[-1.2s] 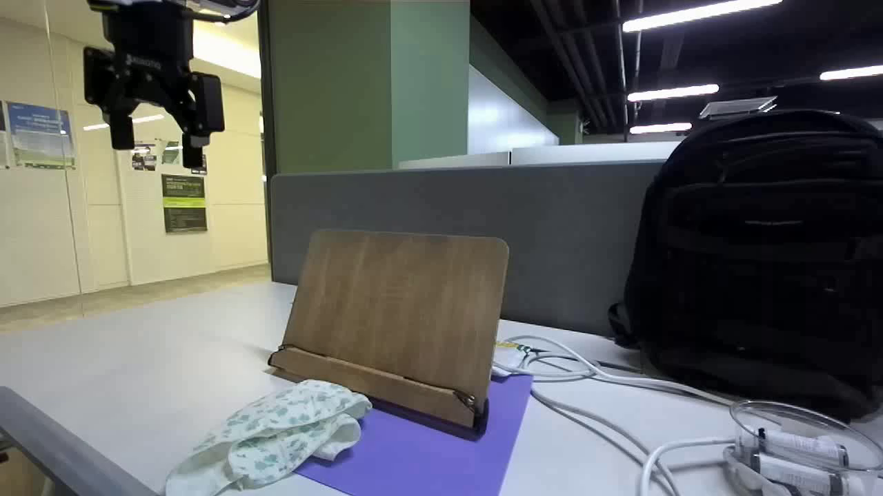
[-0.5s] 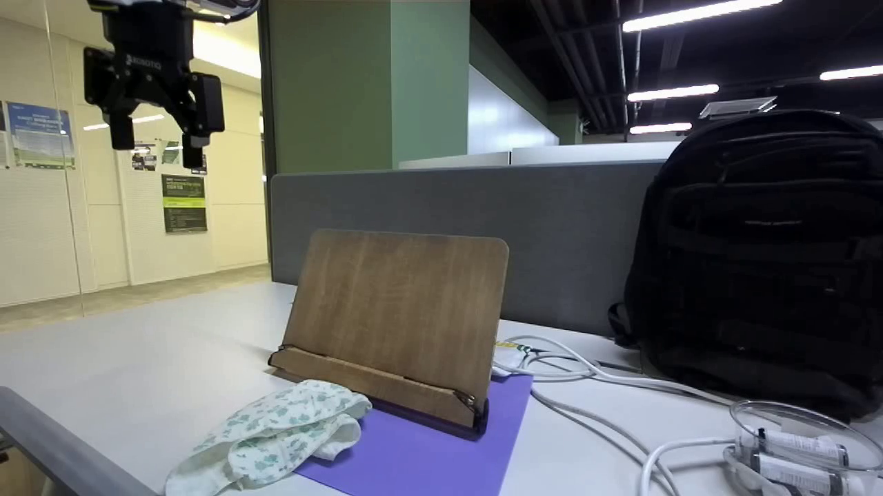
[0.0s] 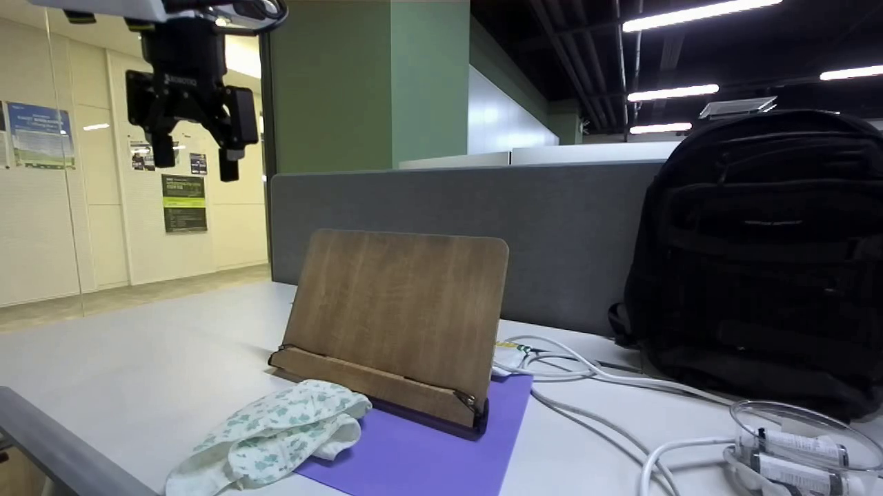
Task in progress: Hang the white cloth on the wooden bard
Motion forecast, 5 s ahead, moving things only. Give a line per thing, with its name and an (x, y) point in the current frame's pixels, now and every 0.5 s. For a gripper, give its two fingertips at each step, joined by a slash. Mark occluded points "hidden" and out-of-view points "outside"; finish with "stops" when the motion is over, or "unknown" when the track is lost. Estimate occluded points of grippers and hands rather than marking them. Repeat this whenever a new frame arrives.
white cloth with green floral print: (272, 435) (272, 435) (272, 435) (272, 435) (272, 435) (272, 435) (272, 435) (273, 435) (280, 428) (290, 398) (292, 353)
gripper: (227, 180)/(167, 167) (264, 248)/(210, 235) (282, 307)/(233, 299) (279, 324)/(230, 316) (255, 369)/(205, 357) (239, 414)/(190, 398) (224, 444)/(178, 426) (211, 460)/(190, 451) (222, 425)/(221, 425) (261, 329)/(260, 329) (274, 250)/(273, 250)

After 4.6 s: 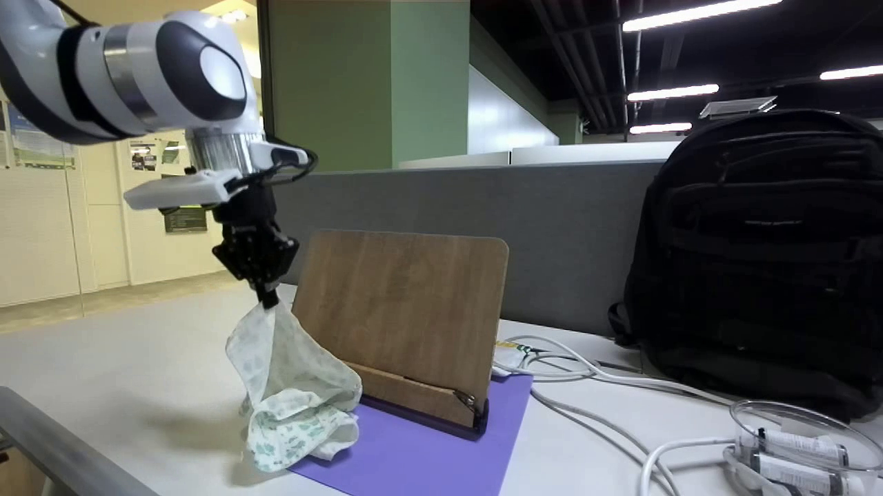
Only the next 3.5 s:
white cloth with green floral print: (291, 389) (293, 346) (299, 327) (366, 261) (386, 250) (406, 241) (407, 252) (402, 280)
gripper: (272, 304)/(271, 304) (274, 250)/(273, 250) (307, 221)/(307, 221) (369, 152)/(368, 152) (389, 123)/(389, 124) (413, 117)/(412, 118) (426, 141)/(426, 141) (431, 153)/(430, 154)

